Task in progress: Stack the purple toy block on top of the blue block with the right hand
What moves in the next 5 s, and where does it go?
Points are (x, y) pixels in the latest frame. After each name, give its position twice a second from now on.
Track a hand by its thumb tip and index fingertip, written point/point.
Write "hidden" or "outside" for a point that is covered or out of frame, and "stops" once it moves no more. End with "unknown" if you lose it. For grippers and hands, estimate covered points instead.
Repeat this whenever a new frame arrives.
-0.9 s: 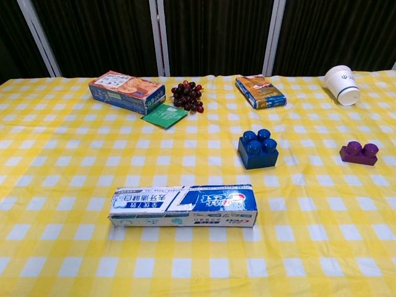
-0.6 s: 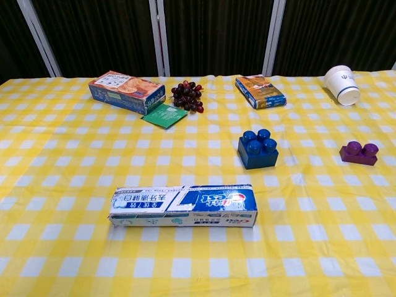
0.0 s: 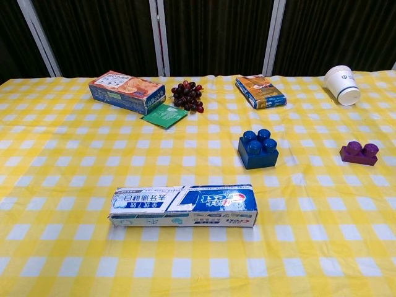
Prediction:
purple toy block: (359, 153) (359, 153) (359, 153) (359, 153) (359, 153) (359, 153) (359, 153) (356, 150) (315, 130) (273, 123) (261, 127)
five-fingered robot hand: outside outside (392, 147)/(373, 117) (380, 160)/(364, 138) (371, 160)/(356, 140) (368, 161)/(355, 141) (368, 161)/(358, 143) (363, 157)/(355, 139) (325, 136)/(313, 118) (282, 128)/(270, 110) (269, 132)/(258, 115)

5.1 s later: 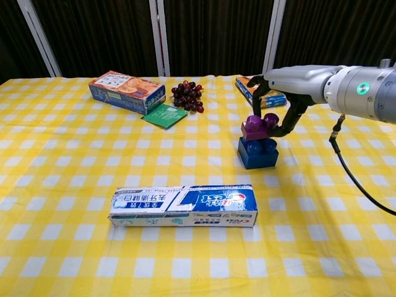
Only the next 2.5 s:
purple toy block: (260, 127) (260, 138) (265, 142) (266, 146) (263, 145) (263, 145)
five-fingered robot hand: (269, 132)/(257, 116) (269, 143)/(258, 127) (273, 147)/(262, 131) (272, 152)/(263, 135) (267, 148)/(239, 104) (312, 125)/(276, 64)

